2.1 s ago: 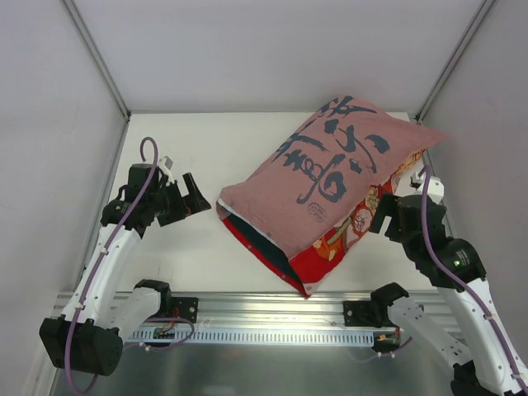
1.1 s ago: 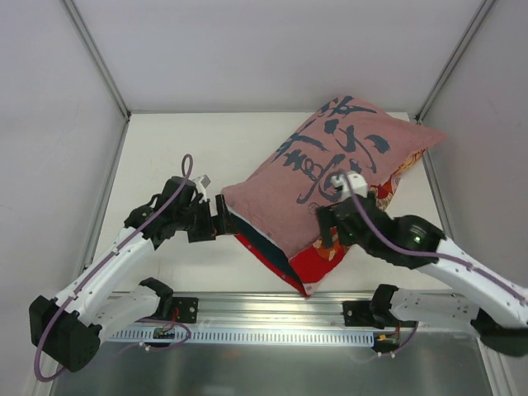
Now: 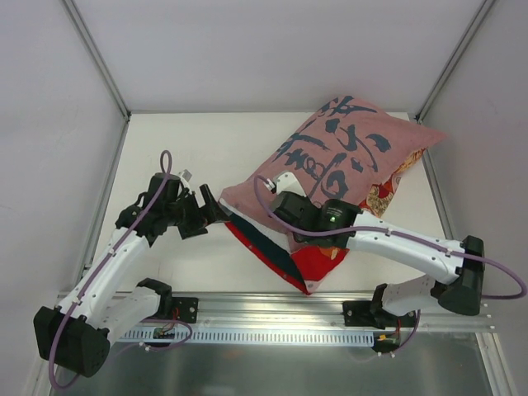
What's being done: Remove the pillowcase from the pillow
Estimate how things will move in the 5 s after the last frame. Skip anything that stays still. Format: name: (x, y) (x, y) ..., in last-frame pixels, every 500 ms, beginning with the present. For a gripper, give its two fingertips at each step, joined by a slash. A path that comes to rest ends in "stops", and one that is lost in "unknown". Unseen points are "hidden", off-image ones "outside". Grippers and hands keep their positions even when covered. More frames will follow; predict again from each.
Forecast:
pink and red patterned pillowcase: (324, 187) (329, 181) (334, 177) (337, 173) (317, 179) (312, 182) (310, 179) (309, 172) stops
white pillow: (319, 189) (320, 187) (324, 184) (328, 179) (306, 183) (302, 184) (298, 185) (293, 185) stops
robot's left gripper: (208, 230)/(229, 219) (231, 234)/(253, 223) (256, 228)/(275, 215) (277, 211)/(277, 210) (244, 204)/(244, 203) (241, 210)/(242, 209) (241, 208)/(241, 208) (229, 199)/(230, 198) (229, 201)/(229, 200) (228, 205)/(229, 205) (228, 207)/(228, 206)
robot's right gripper: (301, 218)/(302, 218) (309, 197)/(309, 197) (320, 185)/(320, 185) (319, 184)/(319, 184) (320, 182)/(320, 182) (280, 208)/(310, 200) (301, 227)/(305, 226) (333, 203)/(335, 203) (310, 204)/(339, 199) (244, 175)/(272, 157) (215, 173)/(233, 160)

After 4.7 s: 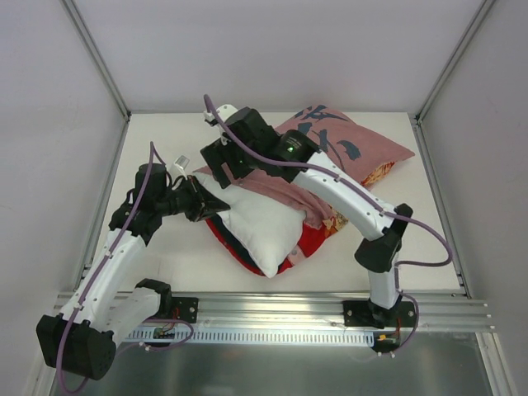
pink and red patterned pillowcase: (308, 173) (312, 172) (323, 173) (314, 173) (301, 172) (297, 172) (298, 172) (308, 188) (326, 216) stops
white pillow: (290, 187) (290, 187) (289, 188) (281, 183) (265, 179) (260, 179) (259, 178) (252, 183) (285, 223) (290, 228) (294, 227)
robot's left gripper: (228, 206)/(228, 205) (228, 207)/(228, 207) (229, 208)/(229, 207) (229, 195)/(230, 194) (197, 179)/(198, 179) (192, 179)/(193, 178) (190, 180)/(191, 179) (149, 144)/(149, 143) (134, 132)/(134, 132) (194, 199)/(215, 183) (195, 243)/(220, 228)
robot's right gripper: (217, 176)/(241, 158) (224, 165)/(228, 162) (265, 141)/(265, 141) (272, 144)/(301, 141) (359, 168)/(385, 182) (363, 156)/(374, 180) (371, 168)/(371, 169) (435, 174)/(435, 174) (431, 188)/(431, 188) (416, 198)/(417, 198) (411, 197)/(411, 198)

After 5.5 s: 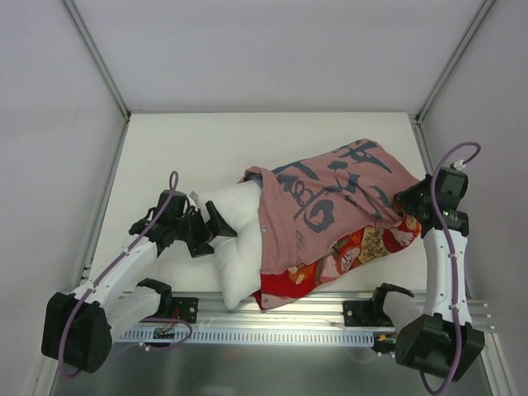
pink and red patterned pillowcase: (330, 218) (318, 211) (289, 189) (280, 192) (279, 197) (280, 202) (306, 191) (311, 208) (315, 205) (320, 198) (318, 200)
white pillow: (299, 227) (281, 211) (239, 186) (230, 186) (236, 194) (247, 203) (252, 194) (242, 199) (229, 194) (221, 188) (221, 189)
robot's left gripper: (217, 249)/(236, 234) (221, 212)/(223, 211) (159, 164)/(160, 161) (159, 167)/(160, 165) (168, 177)/(168, 175) (174, 197)/(175, 194) (176, 191)/(177, 189) (161, 184)/(162, 182) (151, 174)/(152, 172) (142, 171)/(143, 169) (142, 174)/(143, 171)
robot's right gripper: (398, 195)/(398, 195) (395, 198)/(395, 198) (425, 179)/(426, 179) (385, 211)/(404, 232) (341, 137)/(365, 151) (322, 158)/(322, 158) (371, 146)/(372, 147) (392, 187)/(393, 188) (457, 172)/(457, 173) (386, 163)/(413, 180) (359, 228)/(388, 238)

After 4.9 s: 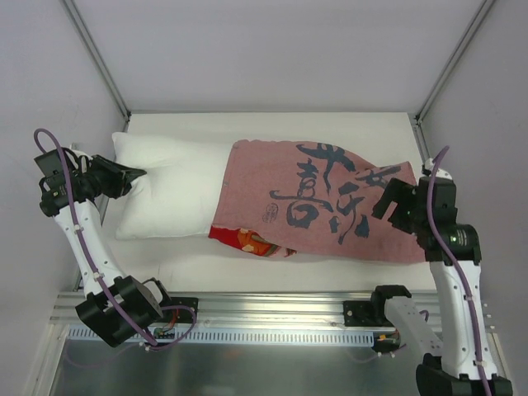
pink and red patterned pillowcase: (318, 200) (318, 200) (318, 200) (318, 200) (318, 200) (322, 198) (339, 195) (360, 198) (355, 204) (361, 204) (355, 205)
white pillow: (221, 189) (221, 189) (221, 189) (221, 189) (221, 189) (221, 188) (223, 188) (226, 189) (230, 190) (242, 191) (234, 200)
robot's left gripper: (142, 173)/(143, 171) (142, 174)/(143, 171) (142, 174)/(143, 171) (142, 172)/(143, 169) (142, 172)/(143, 169) (142, 172)/(143, 169) (143, 172)/(143, 170) (137, 166)/(138, 163) (143, 166)/(159, 145) (132, 176)/(162, 160) (181, 151)/(212, 144)
robot's right gripper: (376, 207)/(406, 220) (319, 250)/(348, 243) (317, 236)/(317, 236) (348, 212)/(377, 214) (299, 250)/(322, 231) (305, 235)/(306, 234) (364, 195)/(365, 195) (422, 189)/(422, 189) (386, 210)/(414, 224) (371, 205)/(402, 215) (362, 206)/(394, 214)

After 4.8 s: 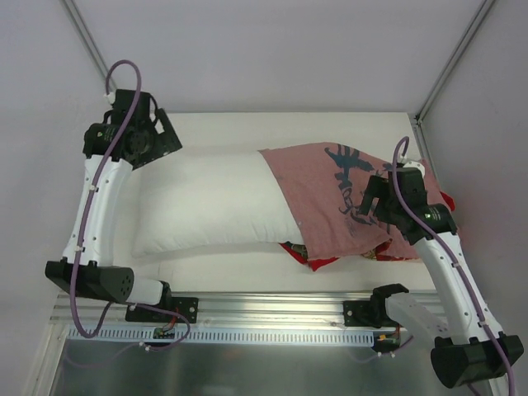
pink and red patterned pillowcase: (355, 205) (355, 205) (355, 205) (361, 209) (370, 209) (381, 206) (380, 207) (375, 211) (374, 213) (371, 216) (367, 219)
white pillow: (234, 200) (234, 200) (236, 204) (237, 215) (243, 218) (263, 205) (262, 206) (256, 209) (253, 210) (243, 212) (232, 214)
robot's left gripper: (144, 162)/(176, 149) (199, 168)/(228, 161) (219, 177)/(219, 177) (220, 184)/(221, 184) (221, 182)/(222, 182) (193, 183)/(193, 183) (206, 173)/(231, 169) (163, 166)/(190, 150) (175, 183)/(196, 169) (173, 170)/(174, 169) (147, 173)/(148, 171)
robot's right gripper: (365, 206)/(396, 215) (360, 206)/(392, 213) (350, 184)/(382, 188) (304, 156)/(330, 160) (325, 155)/(326, 155) (364, 149)/(364, 149) (357, 152)/(357, 152) (351, 160)/(351, 160) (347, 163)/(348, 163) (350, 163)/(352, 164) (362, 170)/(362, 170)

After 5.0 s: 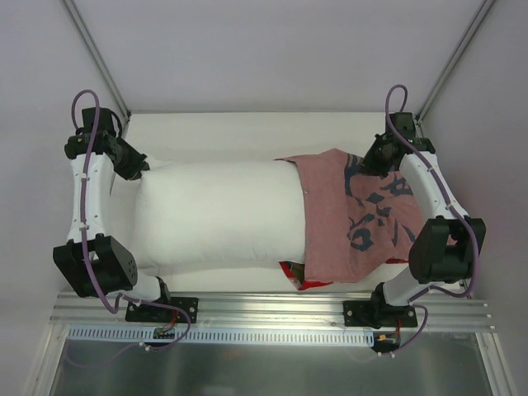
pink and red patterned pillowcase: (367, 219) (367, 219) (369, 221) (378, 207) (386, 209) (373, 215) stops
white pillow: (233, 214) (230, 214) (230, 214) (225, 204) (211, 194) (204, 193) (203, 192) (195, 191) (179, 189) (163, 186) (163, 186)
robot's left gripper: (148, 173)/(149, 171) (146, 172)/(147, 171) (146, 171)/(147, 169) (135, 167)/(136, 166) (113, 168)/(114, 167) (109, 168)/(126, 145) (190, 157)/(223, 156) (236, 186)/(236, 186) (189, 156)/(192, 156) (172, 153)/(204, 146) (187, 202)/(217, 200)
robot's right gripper: (362, 170)/(362, 170) (323, 146)/(345, 160) (328, 166)/(329, 167) (395, 145)/(395, 146) (427, 157)/(427, 157) (391, 169)/(414, 190) (391, 195)/(419, 213) (375, 221)/(403, 236) (374, 214)/(402, 229) (371, 186)/(402, 196) (355, 192)/(390, 193)

